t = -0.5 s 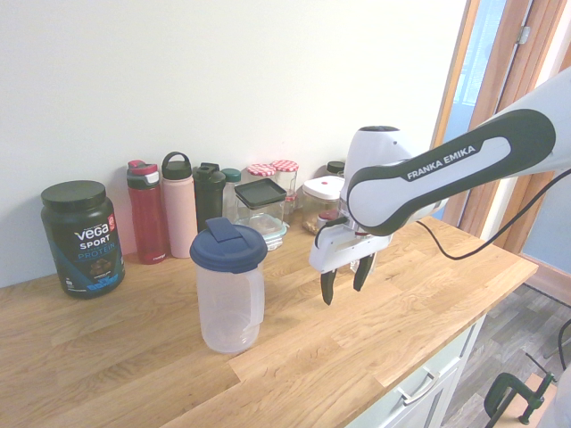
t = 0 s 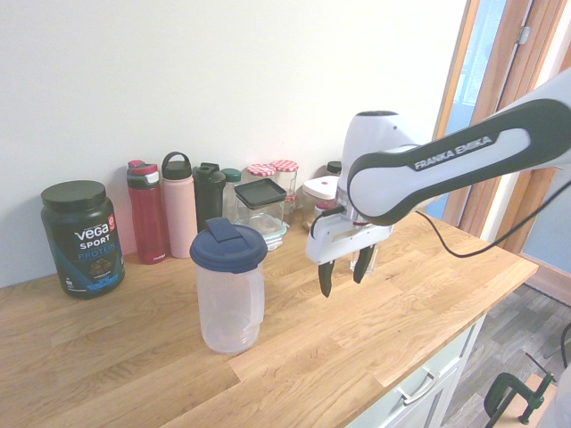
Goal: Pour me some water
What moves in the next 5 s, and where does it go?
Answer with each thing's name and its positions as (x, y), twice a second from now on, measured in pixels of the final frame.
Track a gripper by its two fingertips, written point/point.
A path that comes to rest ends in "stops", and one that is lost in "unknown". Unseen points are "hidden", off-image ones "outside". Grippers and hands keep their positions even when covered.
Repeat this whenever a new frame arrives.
clear pitcher with blue lid: (229, 285) (229, 285) (229, 285) (229, 285) (226, 284) (224, 284) (255, 245) (369, 207) (447, 212) (445, 205) (422, 200)
robot gripper: (327, 297)/(358, 283) (289, 299)/(324, 284) (251, 302)/(291, 285) (228, 304)/(267, 286) (234, 306)/(264, 289) (240, 308)/(260, 292) (277, 265)/(294, 251) (398, 217)/(408, 211) (481, 215)/(482, 209) (474, 197)/(474, 192) (448, 185)/(449, 181)

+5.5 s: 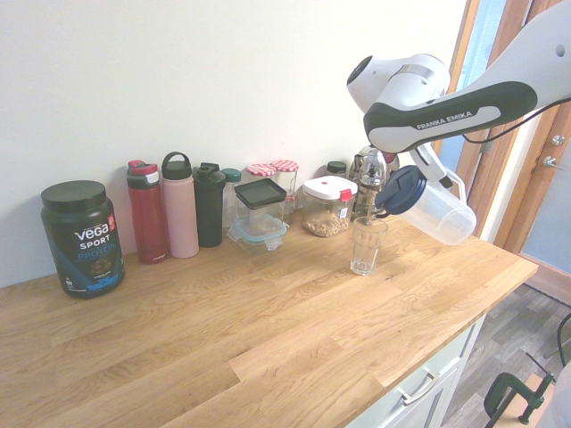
clear pitcher with blue lid: (426, 205) (431, 204) (472, 198) (447, 198) (458, 214) (439, 228) (355, 245) (282, 259) (259, 266) (244, 286) (244, 286)
robot gripper: (449, 187)/(448, 183) (460, 188)/(460, 184) (502, 185)/(501, 180) (476, 192)/(476, 187) (486, 213)/(488, 207) (463, 234)/(472, 230) (371, 257)/(383, 253) (292, 276)/(316, 262) (266, 287)/(290, 273) (249, 307)/(273, 295) (247, 306)/(275, 296)

